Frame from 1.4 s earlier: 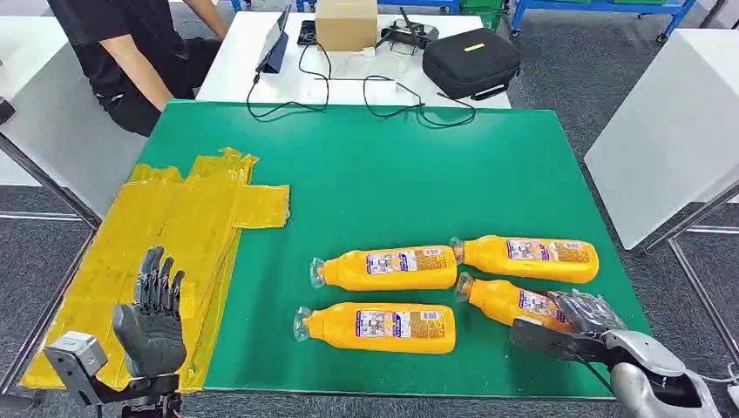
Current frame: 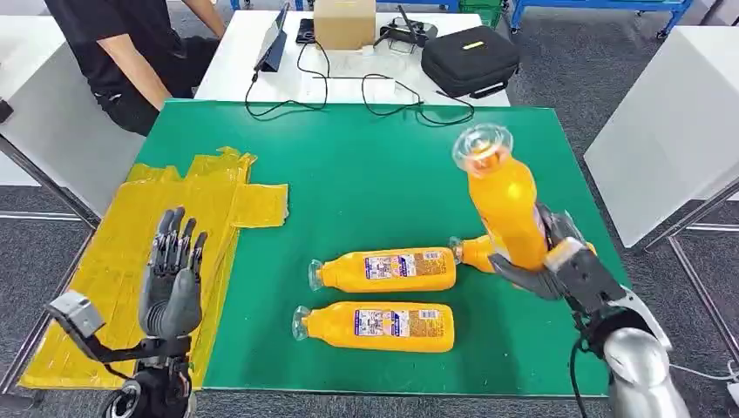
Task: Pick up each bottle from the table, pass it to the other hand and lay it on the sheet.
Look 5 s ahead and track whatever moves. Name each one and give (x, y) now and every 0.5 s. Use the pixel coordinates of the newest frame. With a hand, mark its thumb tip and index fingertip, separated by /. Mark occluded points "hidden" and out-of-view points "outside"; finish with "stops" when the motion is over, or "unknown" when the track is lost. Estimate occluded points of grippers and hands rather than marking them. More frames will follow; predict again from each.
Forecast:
orange juice bottle: (509, 208) (393, 163) (359, 158) (315, 163) (296, 169) (288, 167) (257, 182) (242, 186) stops
left robot hand: (188, 272)/(171, 210) (226, 235)/(185, 171) (239, 225)/(199, 160) (256, 209)/(228, 147) (267, 199)/(237, 152) (269, 187)/(237, 142) (269, 185)/(238, 132) (270, 188)/(239, 135) (269, 185)/(231, 144) stops
right robot hand: (491, 257)/(533, 207) (383, 215)/(420, 159) (357, 210)/(388, 151) (329, 215)/(347, 150) (312, 221)/(326, 157) (303, 217)/(317, 154) (287, 231)/(293, 169) (277, 233)/(279, 172) (275, 232)/(275, 172) (277, 234)/(277, 171) (281, 237)/(281, 170)

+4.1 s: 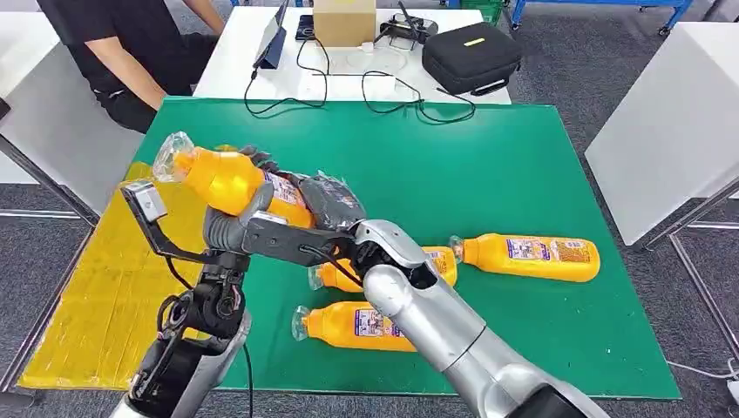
orange juice bottle: (238, 186) (238, 187) (228, 188) (182, 196) (176, 227) (190, 266) (211, 272) (203, 259) (149, 239) (95, 219) (104, 182)
orange juice bottle: (378, 327) (378, 327) (378, 327) (378, 327) (378, 327) (378, 326) (379, 324) (379, 325) (379, 326) (380, 326) (386, 310)
left robot hand: (269, 185)/(229, 147) (268, 186)/(228, 147) (258, 187)/(215, 148) (200, 198)/(165, 155) (172, 255)/(186, 192) (216, 288)/(229, 236) (222, 291)/(237, 241) (204, 276)/(211, 218) (173, 253)/(175, 194) (143, 231)/(139, 169) (125, 225)/(125, 163)
right robot hand: (275, 232)/(275, 172) (278, 235)/(278, 171) (291, 235)/(294, 170) (335, 226)/(345, 169) (347, 246)/(335, 184) (354, 304)/(343, 231) (377, 346)/(370, 275) (387, 358)/(384, 292) (389, 357)/(390, 295) (392, 356)/(397, 299) (400, 347)/(410, 287)
human hand: outside outside outside outside outside outside (175, 90)/(185, 105) (156, 127)/(165, 146) (120, 145)/(118, 170) (84, 164)/(72, 194) (97, 154)/(85, 182)

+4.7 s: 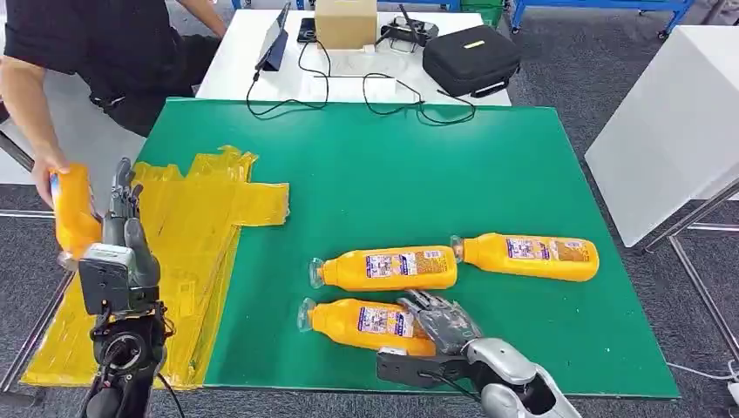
orange juice bottle: (74, 211) (124, 162) (175, 112) (215, 73) stops
orange juice bottle: (380, 327) (390, 298) (400, 270) (411, 224) (369, 165) (311, 163) (291, 175) (276, 180) (269, 177) (266, 173) (256, 172)
left robot hand: (131, 222)/(125, 159) (122, 227)/(125, 166) (113, 232)/(125, 173) (120, 234)/(131, 175) (187, 218)/(179, 153) (235, 191)/(227, 143) (252, 182)/(229, 149) (251, 175)/(224, 143) (263, 174)/(234, 140) (279, 176)/(247, 139) (276, 169)/(240, 140)
right robot hand: (393, 356)/(400, 300) (405, 341)/(416, 279) (417, 327)/(433, 257) (428, 295)/(451, 222) (393, 239)/(412, 167) (349, 232)/(357, 158) (331, 234)/(339, 169) (315, 237)/(323, 176) (308, 236)/(317, 174) (303, 234)/(314, 170) (297, 234)/(305, 167)
human hand: (69, 171)/(53, 203) (115, 142)/(107, 167) (162, 113)/(160, 131) (200, 89)/(204, 101) stops

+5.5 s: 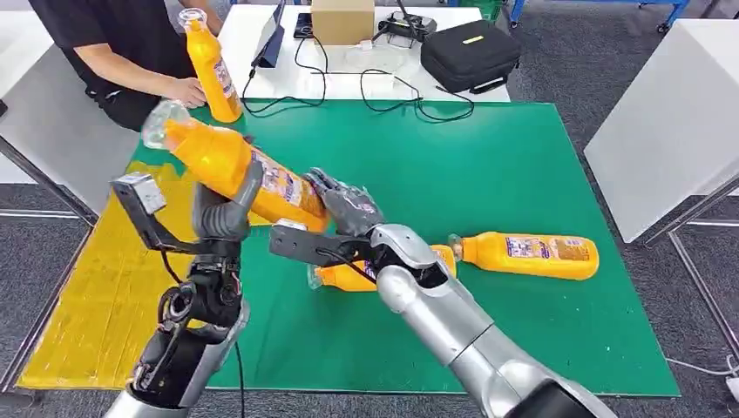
orange juice bottle: (240, 172) (230, 206) (219, 240) (214, 257) (218, 249) (200, 235) (121, 157) (155, 83) (178, 70) stops
orange juice bottle: (387, 269) (387, 269) (387, 269) (387, 269) (387, 269) (387, 269) (384, 271) (375, 273) (354, 235) (376, 174) (352, 169)
left robot hand: (257, 163)/(219, 132) (247, 207)/(230, 170) (237, 252)/(242, 209) (229, 275)/(244, 227) (225, 267)/(233, 216) (175, 225)/(189, 169) (124, 186)/(149, 125) (124, 179)/(149, 120) (152, 192)/(171, 159) (218, 209)/(207, 172) (281, 208)/(256, 157)
right robot hand: (299, 241)/(306, 173) (329, 243)/(337, 181) (359, 245)/(367, 188) (379, 255)/(387, 201) (381, 276)/(391, 220) (387, 288)/(399, 231) (390, 295)/(400, 240) (384, 298)/(390, 248) (372, 278)/(381, 224) (389, 236)/(413, 176) (371, 230)/(391, 170)
human hand: (200, 83)/(206, 96) (200, 83)/(206, 96) (200, 83)/(206, 96) (195, 105)/(197, 119) (184, 160)/(176, 176) (167, 189)/(153, 209) (137, 158)/(126, 190) (162, 103)/(169, 130) (166, 82)/(172, 105) outside outside

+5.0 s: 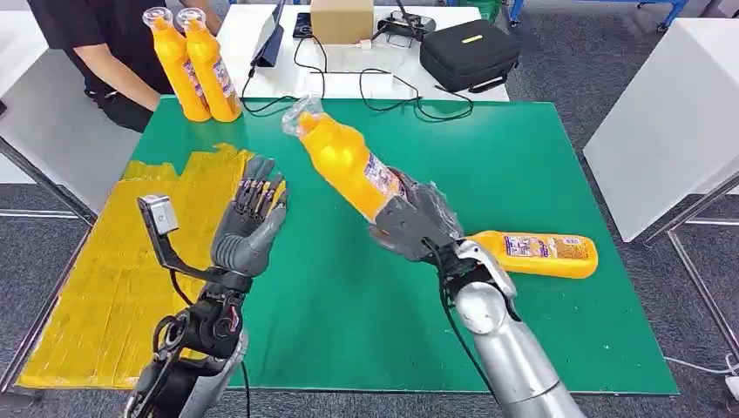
orange juice bottle: (352, 169) (315, 171) (283, 178) (257, 185) (245, 189) (219, 184) (196, 203) (207, 251) (209, 258) (201, 252) (194, 227)
left robot hand: (281, 208)/(256, 157) (285, 197)/(259, 161) (284, 190)/(251, 153) (283, 188)/(247, 151) (282, 192)/(245, 155) (260, 184)/(221, 146) (227, 211)/(205, 166) (219, 271)/(230, 222) (219, 277)/(228, 227) (193, 264)/(192, 211) (124, 233)/(132, 178)
right robot hand: (371, 230)/(391, 170) (346, 229)/(354, 163) (316, 235)/(324, 171) (291, 241)/(296, 177) (281, 245)/(276, 176) (296, 240)/(295, 174) (343, 221)/(356, 166) (383, 206)/(395, 154) (407, 221)/(423, 166) (493, 254)/(512, 199) (589, 281)/(607, 224)
human hand: outside outside outside outside outside outside outside outside (142, 48)/(167, 65) (156, 145)/(154, 167) (170, 197)/(150, 224)

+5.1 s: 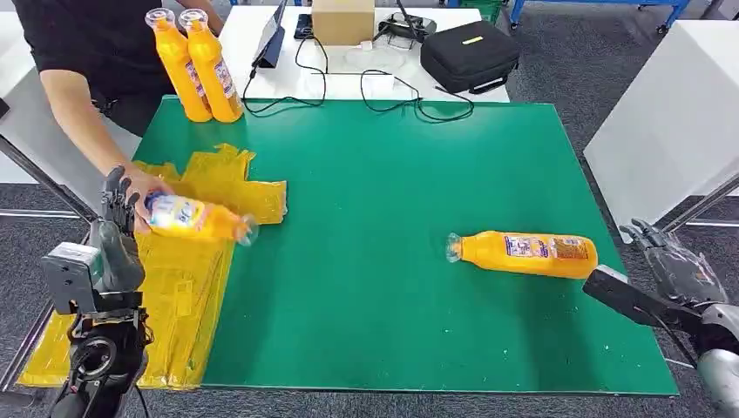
orange juice bottle: (194, 218) (135, 80) (150, 69) stops
orange juice bottle: (527, 254) (527, 254) (527, 254) (527, 254) (520, 257) (518, 262) (494, 260) (442, 181) (368, 165) (293, 170) (294, 170)
left robot hand: (106, 224)/(119, 169) (88, 227)/(105, 157) (78, 225)/(99, 156) (83, 223)/(107, 153) (88, 215)/(112, 145) (90, 209)/(117, 136) (118, 206)/(162, 154) (188, 214)/(191, 164) (259, 214)/(223, 148) (269, 193)/(217, 150) (274, 193)/(223, 150)
right robot hand: (605, 285)/(622, 227) (596, 278)/(606, 208) (576, 290)/(577, 221) (559, 287)/(559, 222) (540, 293)/(537, 233) (532, 294)/(530, 245) (506, 293)/(506, 244) (442, 232)/(470, 180) (369, 217)/(401, 166) (315, 229)/(327, 167) (316, 230)/(329, 167)
human hand: (172, 193)/(151, 221) (143, 111)/(155, 133) (151, 103)/(143, 124) outside outside outside outside outside outside outside outside

